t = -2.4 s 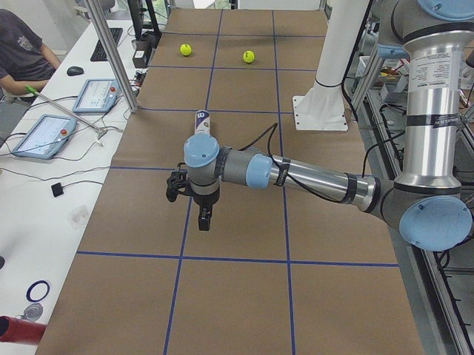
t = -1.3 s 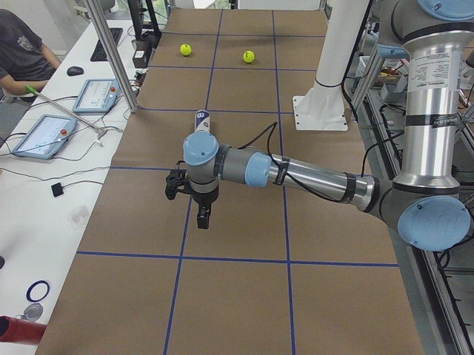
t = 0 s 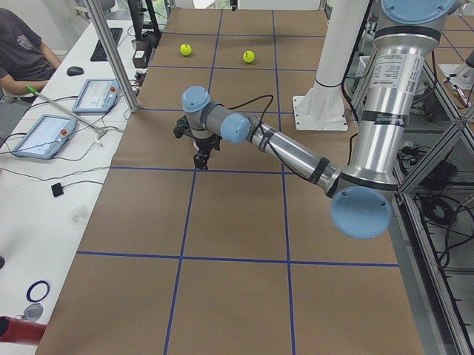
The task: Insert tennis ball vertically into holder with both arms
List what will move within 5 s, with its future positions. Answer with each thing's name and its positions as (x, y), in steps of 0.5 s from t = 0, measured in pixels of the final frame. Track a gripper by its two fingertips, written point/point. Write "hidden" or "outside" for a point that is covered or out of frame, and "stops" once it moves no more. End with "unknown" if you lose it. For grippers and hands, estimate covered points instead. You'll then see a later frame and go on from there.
robot's left gripper: (206, 170)/(217, 153) (201, 131)/(216, 119) (199, 108)/(216, 101) (202, 97)/(218, 91) (201, 92)/(217, 90) (199, 97)/(216, 99) (201, 102)/(217, 105) (198, 105)/(214, 107) (197, 108)/(213, 110) (195, 111)/(212, 113) (193, 114)/(210, 116)

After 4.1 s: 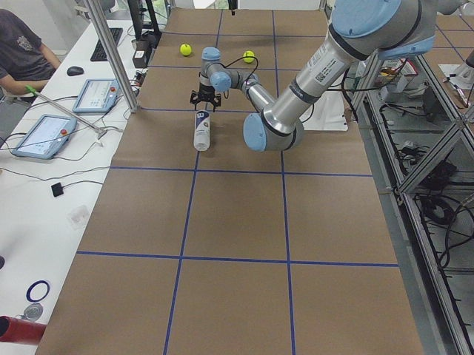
clear tennis ball can: (201, 130) (201, 130) (201, 130) (201, 130) (201, 130) (199, 119) (196, 107) (197, 95) (204, 89) (214, 87) (224, 86)
robot's left gripper: (196, 109)/(213, 111) (194, 112)/(211, 114) (193, 114)/(210, 117) (193, 116)/(210, 118) (194, 116)/(209, 118) (194, 114)/(207, 115) (187, 93)/(200, 94) (185, 74)/(199, 72) (190, 66)/(203, 62) (210, 67)/(222, 61) (218, 70)/(231, 65)
robot's right gripper: (234, 14)/(231, 9) (234, 14)/(231, 9) (234, 14)/(231, 9) (234, 15)/(231, 9) (234, 15)/(231, 10) (233, 15)/(230, 9) (232, 14)/(229, 9) (230, 14)/(227, 8) (228, 16)/(225, 10) (230, 23)/(229, 18) (232, 37)/(233, 31)

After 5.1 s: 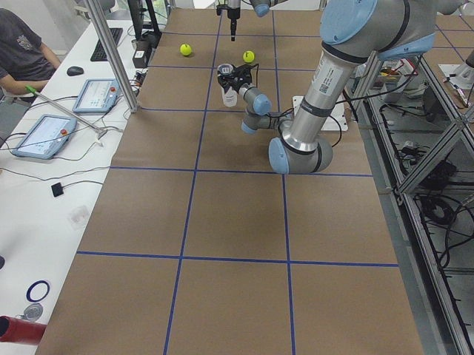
clear tennis ball can: (227, 85) (227, 87) (227, 89) (228, 90) (229, 91) (230, 92) (230, 91) (230, 90) (232, 92) stops
yellow tennis ball: (249, 57) (249, 57) (249, 57) (249, 57) (249, 57) (247, 56) (238, 52) (228, 48) (224, 45) (225, 46) (227, 50)
robot's left gripper: (219, 71)/(231, 66) (219, 73)/(232, 69) (219, 74)/(232, 69) (219, 76)/(232, 71) (220, 78)/(233, 73) (221, 77)/(234, 73) (222, 76)/(235, 72) (222, 76)/(235, 71) (223, 78)/(236, 73) stops
robot's right gripper: (234, 41)/(234, 35) (240, 49)/(240, 43) (246, 55)/(245, 48) (249, 60)/(249, 53) (249, 62)/(249, 54) (249, 61)/(249, 56) (239, 57)/(240, 52) (226, 53)/(228, 48) (221, 49)/(225, 46) (222, 49)/(226, 46) (224, 55)/(228, 52)

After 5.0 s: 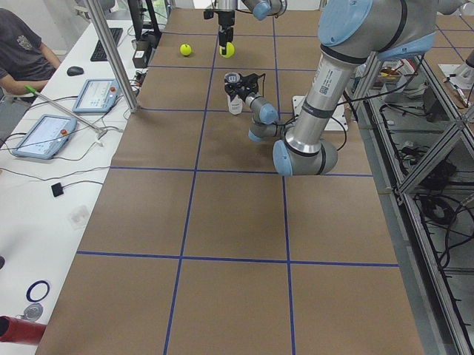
yellow tennis ball: (227, 50) (230, 55) (232, 61) (234, 65) (235, 67) (235, 82) (235, 98) (235, 106) stops
robot's right gripper: (224, 55)/(228, 52) (229, 66)/(233, 62) (231, 70)/(235, 67) (231, 71)/(235, 67) (232, 72)/(235, 68) (231, 73)/(236, 68) (230, 72)/(235, 66) (215, 63)/(221, 57) (190, 50)/(196, 43) (183, 47)/(189, 39) (182, 49)/(190, 42)

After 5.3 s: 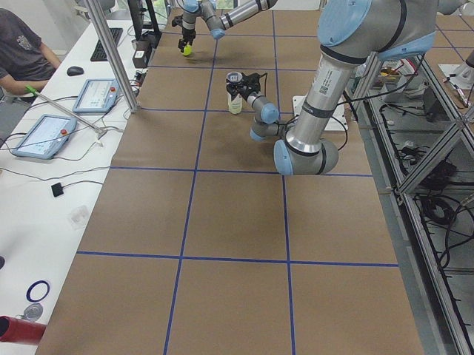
yellow tennis ball: (186, 50) (185, 49) (184, 48) (203, 53) (215, 58) (226, 63) (238, 67) (236, 82) (234, 98) stops
robot's right gripper: (183, 51)/(191, 44) (184, 53)/(191, 47) (183, 51)/(189, 46) (199, 56)/(207, 53) (225, 61)/(233, 59) (235, 67)/(242, 64) (236, 70)/(243, 67) (237, 71)/(244, 68) (234, 71)/(245, 67) (233, 71)/(244, 66) (226, 65)/(236, 60)

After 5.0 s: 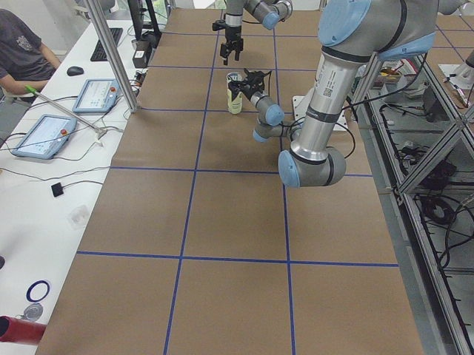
robot's left gripper: (229, 76)/(244, 69) (208, 85)/(221, 77) (173, 107)/(184, 98) (148, 130)/(160, 118) (147, 162)/(156, 146) (161, 198)/(168, 177) (174, 221)/(177, 196) (183, 229)/(183, 204) (182, 242)/(184, 218) (187, 242)/(188, 217) (196, 247)/(200, 221)
robot's right gripper: (226, 65)/(236, 60) (219, 55)/(227, 48) (213, 42)/(218, 34) (210, 32)/(214, 25) (214, 24)/(216, 16) (219, 16)/(220, 9) (220, 13)/(220, 8) (220, 13)/(220, 7) (224, 14)/(223, 8) stops

